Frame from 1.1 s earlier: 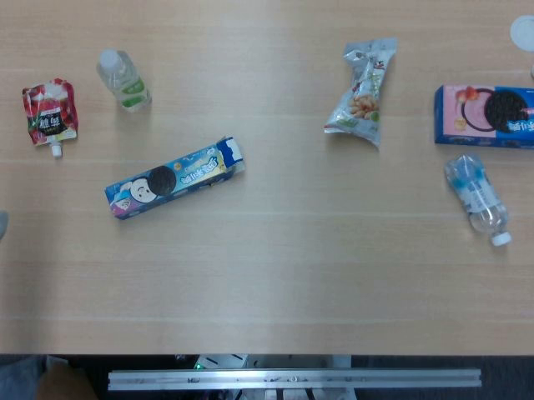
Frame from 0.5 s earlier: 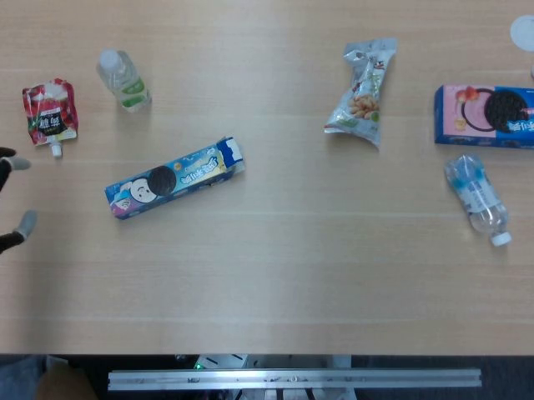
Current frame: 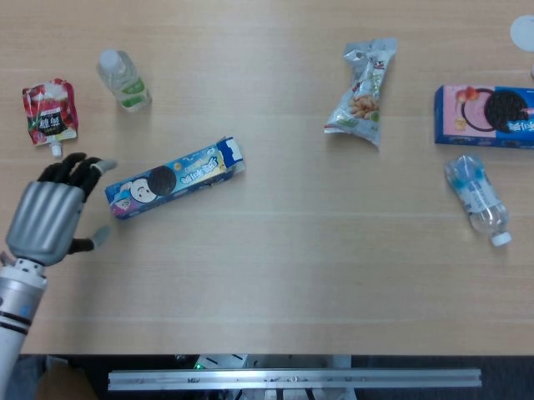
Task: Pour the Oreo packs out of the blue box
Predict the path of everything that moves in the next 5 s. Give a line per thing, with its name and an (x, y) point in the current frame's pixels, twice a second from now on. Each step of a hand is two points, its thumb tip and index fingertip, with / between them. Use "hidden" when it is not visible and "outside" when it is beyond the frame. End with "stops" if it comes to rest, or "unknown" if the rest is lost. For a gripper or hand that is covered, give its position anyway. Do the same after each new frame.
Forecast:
long blue Oreo box: (174, 178) (174, 178) (174, 178) (175, 178) (180, 175) (196, 170) (219, 168) (224, 143) (210, 139) (201, 149) (190, 157)
small dark blue Oreo pack: hidden hidden hidden hidden hidden hidden hidden (276, 152) (304, 158) (315, 165) (315, 165)
five-fingered robot hand: (107, 228)/(114, 163) (135, 234)/(148, 159) (139, 229)/(150, 161) (136, 222)/(140, 167) (139, 211)/(139, 166) (145, 200)/(153, 155) (169, 194)/(186, 149) (180, 173)/(192, 126) (167, 170)/(178, 122) (157, 177)/(165, 128) (146, 182)/(148, 128)

